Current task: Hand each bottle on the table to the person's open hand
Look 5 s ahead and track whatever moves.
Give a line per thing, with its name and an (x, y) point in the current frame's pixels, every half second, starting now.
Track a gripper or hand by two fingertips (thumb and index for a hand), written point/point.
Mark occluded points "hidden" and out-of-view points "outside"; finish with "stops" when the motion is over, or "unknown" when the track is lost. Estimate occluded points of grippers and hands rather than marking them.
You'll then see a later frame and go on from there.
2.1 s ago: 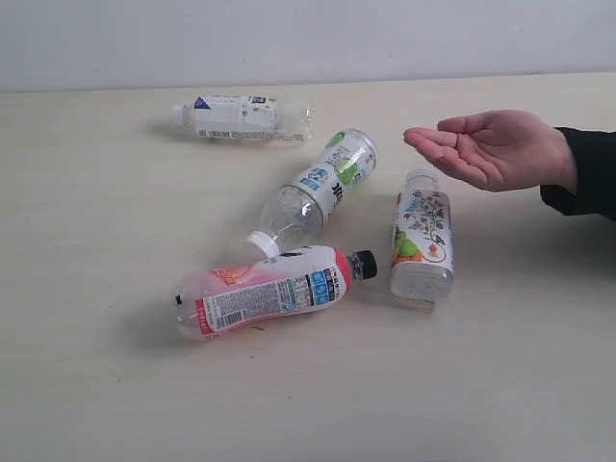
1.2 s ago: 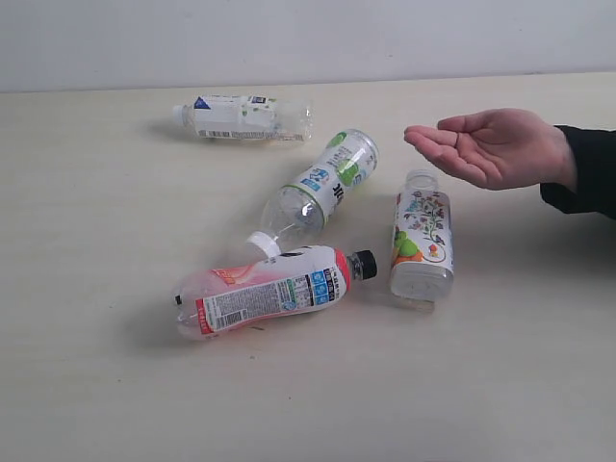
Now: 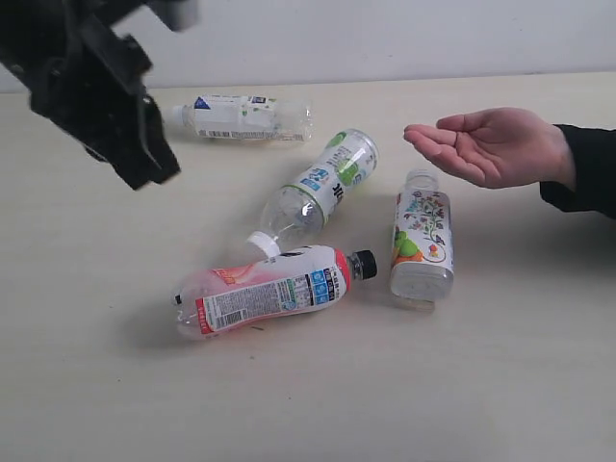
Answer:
pink-label bottle with black cap: (271, 291) (271, 291) (271, 291) (271, 291) (271, 291) (266, 298) (255, 297) (388, 197) (494, 115) (482, 104) (450, 113)
black robot gripper: (138, 187)/(123, 166) (254, 301)/(218, 284) (254, 314)/(223, 285) (254, 327)/(228, 287) (252, 334)/(229, 289) (247, 337)/(228, 295) (238, 335)/(216, 294) (400, 223)/(342, 199) (528, 123)/(445, 121) (514, 89)/(443, 112) (479, 119)/(410, 125)
person's hand: (437, 123)/(405, 129) (439, 125)/(408, 132) (439, 124)/(409, 131) (440, 123)/(409, 129) (437, 126)/(406, 132) (438, 126)/(408, 134) (439, 129)/(409, 137) (439, 130)/(409, 139) (438, 132)/(407, 141) (436, 136)/(405, 145) (445, 135)/(409, 148)

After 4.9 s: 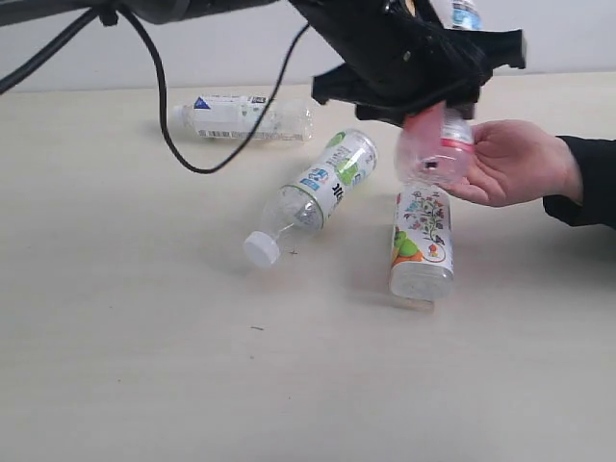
pink-label bottle with black cap: (445, 106) (472, 140) (488, 160) (492, 166) (492, 166) (494, 161) (503, 145) (564, 105) hidden hidden hidden
black robot gripper: (472, 115)/(404, 117) (509, 134)/(432, 154) (525, 154)/(454, 187) (529, 162)/(459, 194) (541, 161)/(455, 198) (552, 151)/(447, 191) (548, 115)/(430, 147) (461, 95)/(347, 85) (339, 120)/(292, 85) (303, 149)/(263, 108) (289, 177)/(238, 133)
person's hand: (445, 134)/(410, 146) (445, 139)/(407, 154) (452, 144)/(416, 166) (456, 147)/(421, 170) (462, 143)/(424, 168) (469, 136)/(430, 159) (479, 119)/(441, 125) (531, 71)/(490, 90) outside outside outside

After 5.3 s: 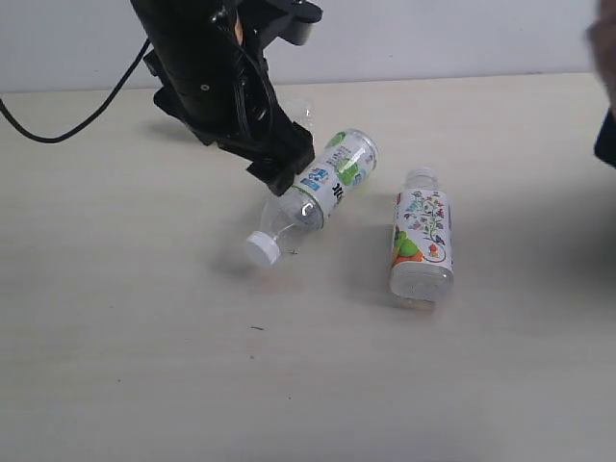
green-label bottle with white cap: (316, 192) (316, 192) (316, 192) (313, 190) (313, 175) (323, 135) (387, 90) (470, 106) (505, 152) (510, 169) (516, 168)
black robot gripper: (280, 193)/(223, 147) (327, 181)/(271, 149) (338, 201)/(285, 170) (331, 220)/(283, 188) (332, 215)/(282, 183) (353, 173)/(288, 142) (437, 111)/(340, 106) (531, 98)/(424, 126) (561, 138)/(466, 176) (566, 160)/(466, 200) (565, 160)/(455, 197)
person's hand: (611, 43)/(592, 31) (473, 116)/(433, 123) (460, 134)/(419, 153) (464, 138)/(425, 158) (465, 142)/(429, 163) (464, 145)/(428, 167) (460, 144)/(423, 165) (462, 140)/(422, 160) (465, 142)/(424, 166) (471, 145)/(425, 174) (481, 144)/(428, 174)

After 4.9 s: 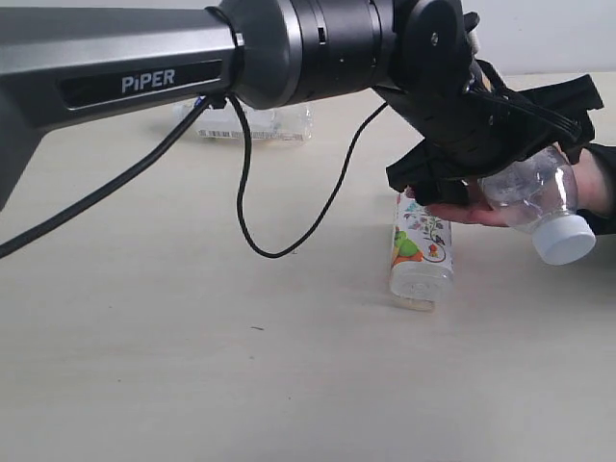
green-label bottle with white cap: (514, 169) (525, 164) (536, 158) hidden hidden hidden hidden hidden hidden hidden hidden
black robot gripper: (576, 162)/(460, 203) (525, 153)/(437, 175) (474, 145)/(414, 146) (399, 114)/(345, 102) (308, 67)/(245, 48) (289, 130)/(245, 106) (292, 126)/(249, 102) (305, 115)/(258, 93) (320, 102)/(270, 83) (320, 113)/(270, 95) (320, 131)/(267, 113)
person's hand: (476, 146)/(423, 177) (498, 133)/(445, 163) (521, 119)/(467, 150) outside outside outside outside outside (526, 59)/(504, 77) (420, 85)/(382, 86) (418, 84)/(376, 90)

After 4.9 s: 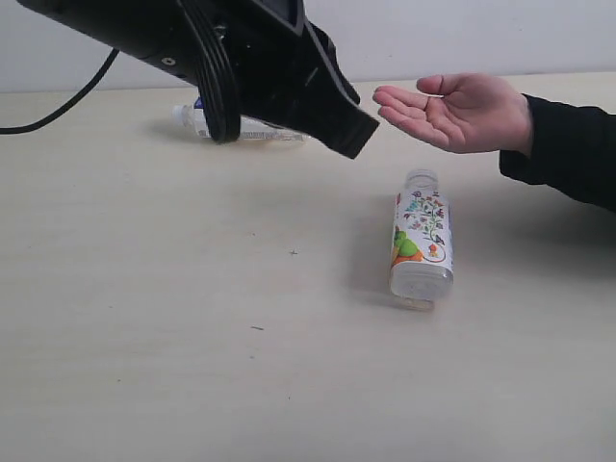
bottle with colourful fruit label: (422, 237) (422, 237) (422, 237) (422, 237) (422, 237) (422, 237) (422, 237) (422, 237) (415, 239) (471, 266) (482, 235)
black robot gripper: (313, 135)/(262, 115) (350, 117)/(290, 101) (403, 115)/(332, 108) (490, 177)/(414, 190) (469, 227)/(417, 212) (486, 258)/(378, 228) (476, 265)/(376, 236) (467, 266)/(375, 237) (449, 262)/(384, 242) (516, 307)/(432, 262) (528, 272)/(444, 234)
person's hand: (418, 84)/(376, 90) (417, 86)/(376, 90) (417, 88)/(376, 91) (416, 89)/(375, 92) (416, 89)/(375, 93) (416, 91)/(375, 96) (416, 94)/(375, 100) (416, 95)/(375, 102) (416, 95)/(375, 102) (417, 103)/(375, 111) (418, 111)/(375, 119)

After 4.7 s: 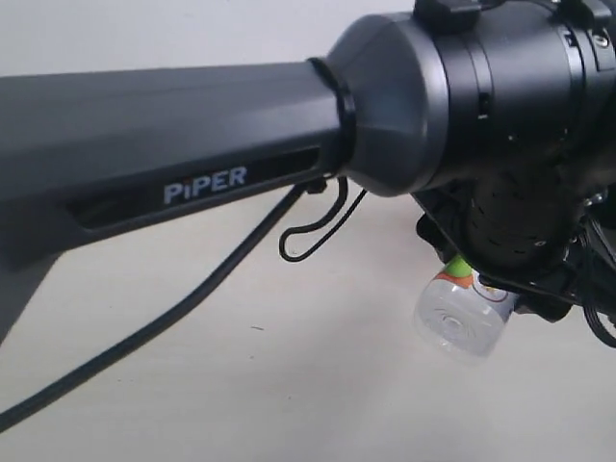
bottle with colourful fruit label: (483, 263) (482, 216) (480, 170) (478, 123) (461, 150) (457, 156) (502, 151) (570, 142) hidden hidden hidden
black robot gripper: (531, 310)/(445, 260) (525, 247)/(443, 217) (519, 184)/(442, 175) (513, 120)/(441, 132) (497, 145)/(425, 161) (505, 157)/(405, 168) (495, 147)/(373, 142) (428, 138)/(328, 117) (333, 176)/(287, 154) (259, 168)/(232, 151) (192, 138)/(164, 125)
person's hand: (418, 106)/(375, 114) (419, 115)/(374, 122) (420, 124)/(373, 130) (421, 133)/(372, 139) (423, 141)/(376, 158) (426, 141)/(377, 162) (476, 122)/(428, 138) (549, 96)/(504, 103) outside outside (414, 156)/(364, 171)

